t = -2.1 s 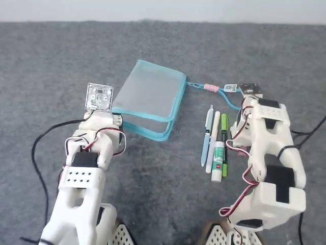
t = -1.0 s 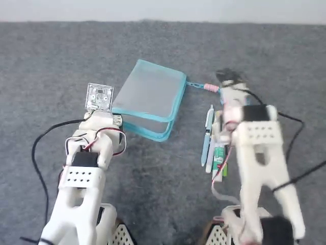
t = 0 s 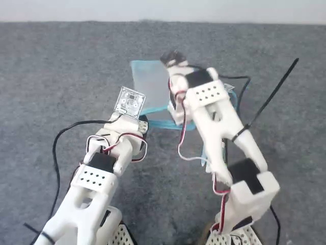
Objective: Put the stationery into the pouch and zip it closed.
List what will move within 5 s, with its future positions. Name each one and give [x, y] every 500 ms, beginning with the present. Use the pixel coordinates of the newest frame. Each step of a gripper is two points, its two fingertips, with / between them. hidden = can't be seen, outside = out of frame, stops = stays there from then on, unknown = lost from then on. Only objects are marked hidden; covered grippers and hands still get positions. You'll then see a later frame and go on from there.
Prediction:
translucent blue zip pouch: [164, 94] [160, 93] [159, 94] stops
green and black highlighter: [224, 145] [224, 145] [224, 145] [224, 145] [225, 144] [226, 143] [228, 142] [231, 135] [219, 126] [193, 144] [181, 133]
green and white glue stick: [218, 162] [218, 162] [218, 162] [218, 161] [217, 161] [214, 161] [212, 161] stops
white and cream pen: [213, 142] [213, 142] [213, 142] [213, 142] [212, 142] [210, 141] [208, 141] stops
left gripper: [138, 111]/[141, 112] [136, 110]/[139, 111] [131, 110]/[134, 111] [122, 109]/[125, 110] [121, 109]/[124, 110] [121, 109]/[124, 110] [121, 109]/[124, 110] [121, 109]/[124, 110] [121, 109]/[124, 110] [121, 109]/[124, 110] [128, 110]/[131, 111]
right gripper: [173, 97]/[181, 93] [165, 88]/[174, 85] [178, 94]/[189, 89] [206, 117]/[216, 114] [216, 143]/[224, 141] [220, 142]/[227, 141] [224, 142]/[230, 141] [229, 133]/[234, 132] [216, 125]/[222, 123] [183, 139]/[187, 136] [171, 125]/[176, 122]

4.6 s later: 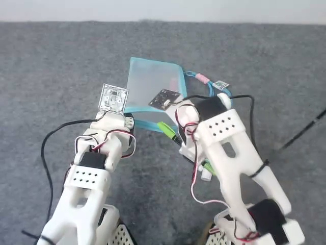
pink eraser: [174, 89] hidden hidden hidden [178, 81] [177, 81] stops
green and black highlighter: [187, 149] [180, 129] [173, 108] hidden [174, 95] [172, 95] stops
green and white glue stick: [210, 161] [210, 161] [210, 161] [210, 161] [210, 161] [212, 162] [214, 163] [223, 152] [233, 140] [241, 129] hidden
left gripper: [121, 109]/[124, 110] [130, 110]/[133, 111] [139, 112]/[142, 113] [140, 112]/[143, 113] [129, 111]/[132, 112] [127, 110]/[130, 111] [124, 110]/[127, 111] stops
right gripper: [175, 143]/[180, 139] [170, 120]/[175, 117] [165, 97]/[170, 95] [157, 94]/[168, 90] [207, 86]/[218, 83] [208, 115]/[218, 112] [208, 144]/[218, 142] [217, 139]/[227, 137] [227, 125]/[238, 124] [235, 119]/[247, 118] [234, 131]/[248, 129]

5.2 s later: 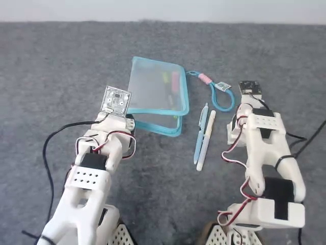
pink eraser: [175, 82] [175, 82] [175, 82] [175, 82] [175, 82] hidden hidden hidden hidden [169, 75] [169, 75]
green and black highlighter: [170, 95] [170, 95] [170, 95] [170, 95] [170, 95] hidden hidden hidden hidden [165, 86] [165, 86]
green and white glue stick: hidden hidden [245, 122] [201, 130] [179, 143] [179, 118] hidden hidden hidden [158, 84] [158, 84]
left gripper: [123, 110]/[126, 111] [123, 110]/[126, 111] [123, 110]/[126, 111] [123, 110]/[126, 111] [123, 110]/[126, 111] [132, 112]/[135, 113] stops
right gripper: [236, 132]/[249, 131] [240, 132]/[250, 132] [242, 124]/[252, 124] [200, 137]/[208, 132] [181, 151]/[187, 144] [172, 114]/[179, 109] [161, 98]/[169, 93] [175, 99]/[184, 95] [197, 104]/[206, 101] [218, 109]/[228, 107] [212, 134]/[222, 131]

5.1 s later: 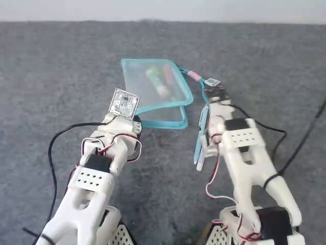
white and cream pen: [206, 140] [206, 140] [220, 137] [230, 134] [232, 132] [233, 133] [207, 135] [186, 134] [173, 118] [156, 109] [156, 100]
right gripper: [209, 140]/[219, 137] [202, 142]/[211, 140] [217, 136]/[226, 134] [228, 129]/[238, 128] [231, 129]/[241, 128] [230, 135]/[236, 134] [205, 138]/[210, 135] [184, 136]/[188, 132] [164, 111]/[170, 107] [148, 97]/[155, 93] [165, 87]/[174, 83]

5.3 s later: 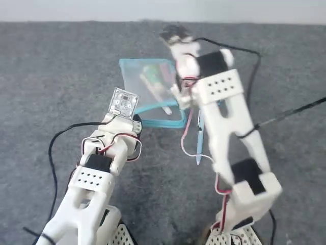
light blue pen: [201, 134] [200, 134] [200, 134] [205, 132] [232, 129] [208, 132] [180, 138] [180, 139] [170, 121] [162, 109] [158, 102]
right gripper: [176, 81]/[186, 77] [185, 108]/[194, 104] [193, 134]/[203, 131] [203, 137]/[209, 136] [230, 130]/[235, 129] [206, 132]/[210, 130] [176, 138]/[180, 134] [174, 137]/[178, 133] [161, 115]/[167, 112] [148, 103]/[156, 98] [154, 84]/[164, 79]

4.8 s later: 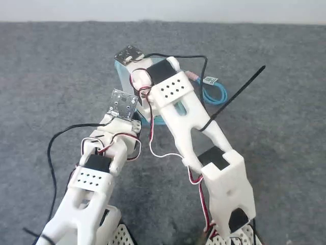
right gripper: [141, 95]/[150, 89] [174, 67]/[185, 62] [180, 105]/[188, 101] [175, 113]/[182, 109] [170, 121]/[175, 118] [163, 118]/[167, 115] [167, 113]/[171, 110] [187, 106]/[193, 103] [201, 108]/[208, 106] [216, 86]/[227, 84] [206, 86]/[217, 84]

